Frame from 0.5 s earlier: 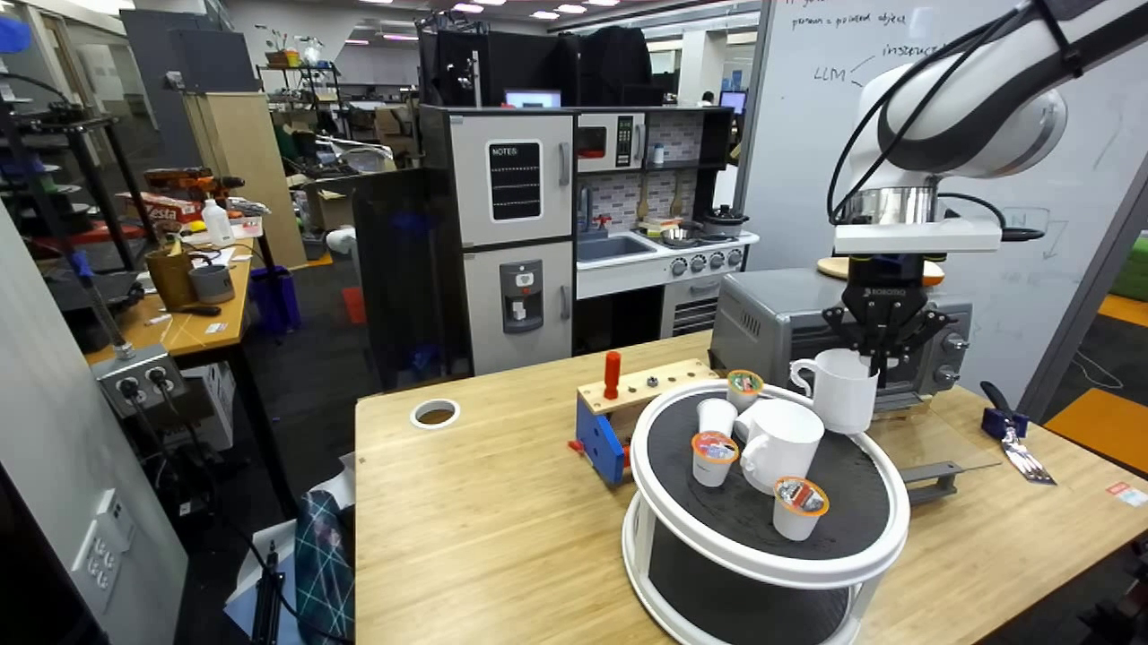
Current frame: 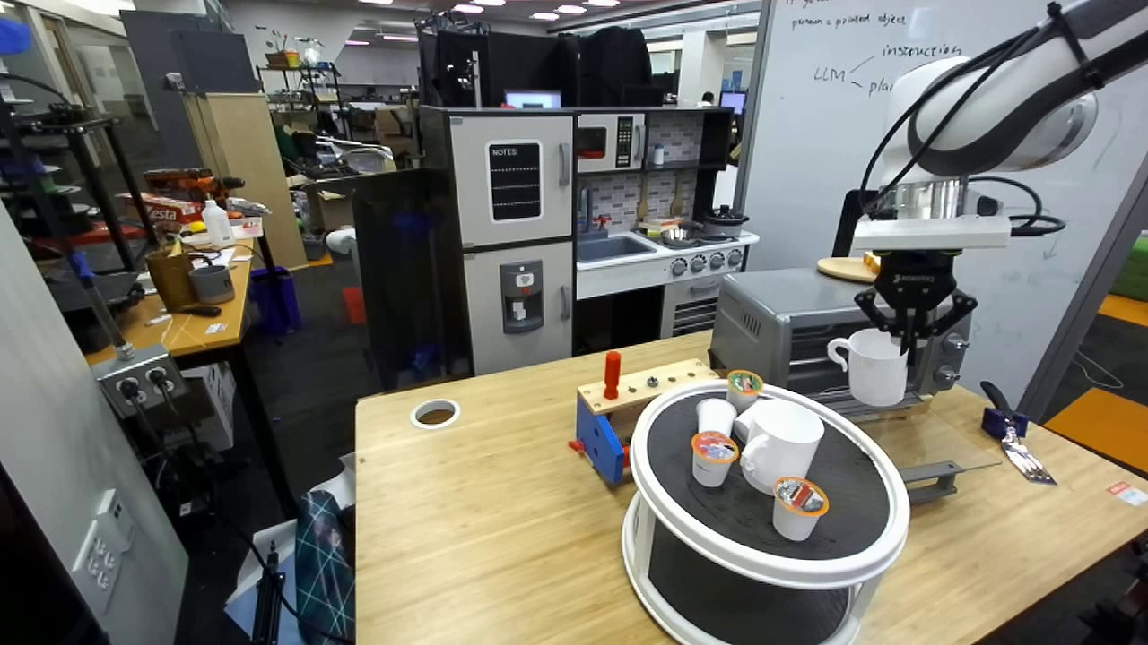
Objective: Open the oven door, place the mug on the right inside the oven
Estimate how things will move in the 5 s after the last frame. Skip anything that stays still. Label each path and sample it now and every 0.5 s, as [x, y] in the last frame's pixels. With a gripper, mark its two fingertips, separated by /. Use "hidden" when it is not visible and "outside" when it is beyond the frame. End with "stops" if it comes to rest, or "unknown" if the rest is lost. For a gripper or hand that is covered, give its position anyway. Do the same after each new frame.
white mug with curved handle: [874, 367] [900, 346] [923, 327] [900, 332] [874, 338] [850, 342] [847, 352] [843, 352] stops
gripper: [907, 365]/[905, 365] [948, 352]/[946, 352] [952, 326]/[950, 326] [946, 332]/[944, 332] [918, 341]/[916, 341] [872, 344]/[871, 345] [872, 351]/[870, 352] [855, 370]/[854, 371] [844, 367]/[843, 367] [849, 342]/[848, 342] [849, 350]/[848, 351]

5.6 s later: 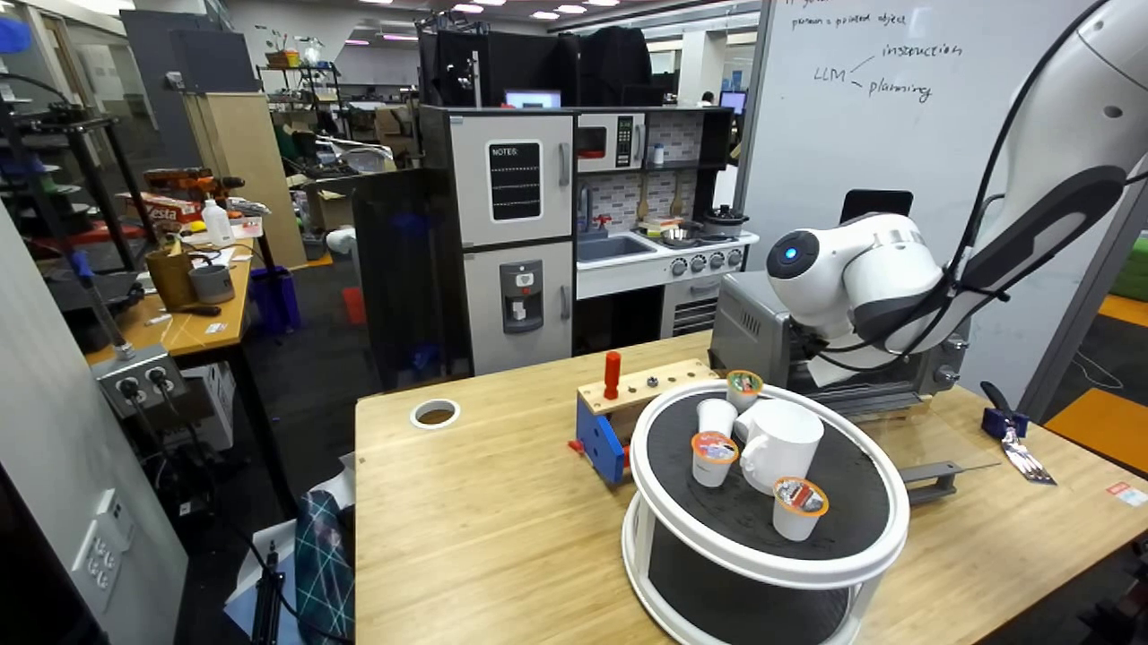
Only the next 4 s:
white mug with curved handle: [836, 362] [828, 366] [826, 367] [825, 367] [820, 370] stops
gripper: [854, 360]/[853, 360] [853, 364]/[843, 367] [862, 364]/[834, 372] [874, 351]/[821, 364] [895, 342]/[835, 354] [920, 331]/[854, 338] [940, 351]/[873, 354] [964, 349]/[894, 348] [983, 352]/[894, 349]

